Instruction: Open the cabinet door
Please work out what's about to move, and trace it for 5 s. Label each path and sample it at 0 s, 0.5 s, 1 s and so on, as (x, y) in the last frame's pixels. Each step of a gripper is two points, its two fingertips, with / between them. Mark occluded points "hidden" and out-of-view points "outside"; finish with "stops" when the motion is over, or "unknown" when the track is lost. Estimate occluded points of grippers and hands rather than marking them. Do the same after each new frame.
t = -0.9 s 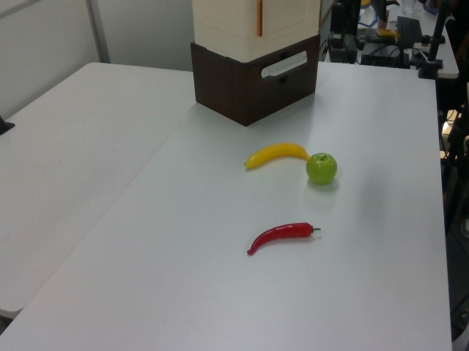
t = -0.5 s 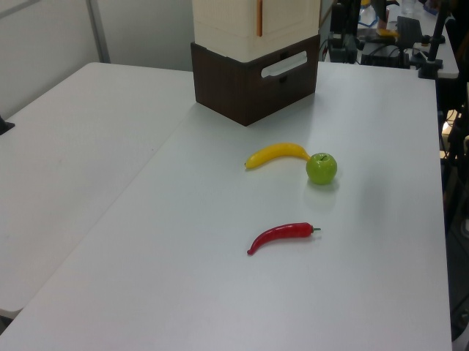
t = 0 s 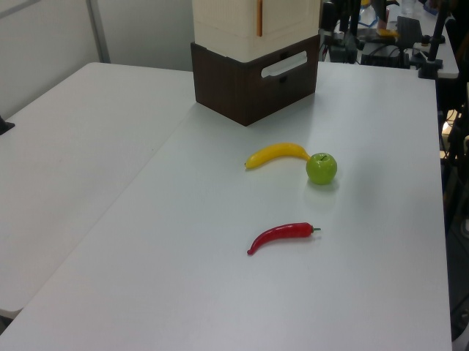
gripper: (344, 34)/(330, 46) (321, 21)/(301, 29) (299, 15)/(276, 21) (281, 18)/(258, 24) (271, 21)/(254, 26) (267, 23)/(259, 25) (264, 24)/(260, 25) (266, 24)/(262, 26) (277, 22)/(266, 26) outside/(261, 4) outside

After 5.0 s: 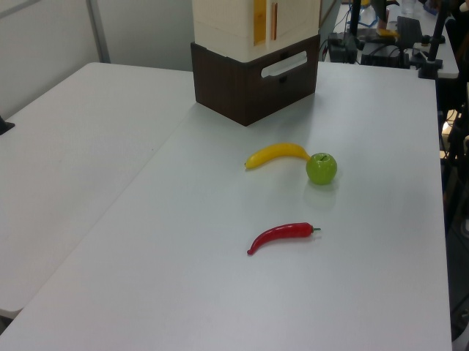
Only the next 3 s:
cream cabinet door with orange handle: (292, 17) (292, 17) (301, 18) (322, 19) (353, 13) stops
gripper: outside outside outside outside/(286, 8) (323, 13)/(306, 26) (316, 37)/(302, 48) (323, 51)/(311, 64)

